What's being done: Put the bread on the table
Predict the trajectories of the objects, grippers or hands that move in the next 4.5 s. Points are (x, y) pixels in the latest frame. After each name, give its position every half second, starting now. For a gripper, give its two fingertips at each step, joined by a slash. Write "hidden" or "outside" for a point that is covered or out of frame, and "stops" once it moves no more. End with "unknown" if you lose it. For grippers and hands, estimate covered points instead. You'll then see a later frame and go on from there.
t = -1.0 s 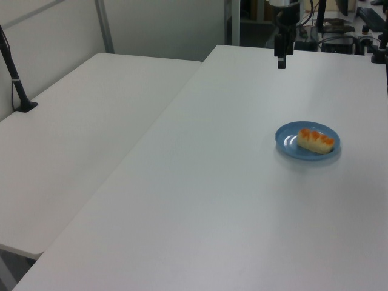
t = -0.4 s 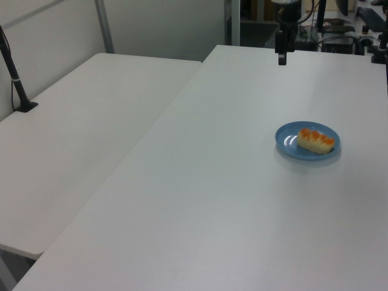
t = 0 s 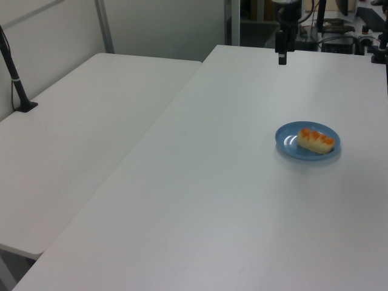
bread with orange top: (316, 141) (316, 141) (316, 141) (316, 141) (316, 141) (309, 134) (297, 150) (298, 184) stops
gripper: (290, 51)/(282, 64) (291, 53)/(285, 65) (305, 78)/(300, 91) (312, 117)/(308, 133) (315, 134)/(313, 142) (308, 120)/(307, 123) (294, 137)/(295, 143) (295, 172)/(297, 184) (280, 133)/(277, 153) (296, 50)/(288, 62)

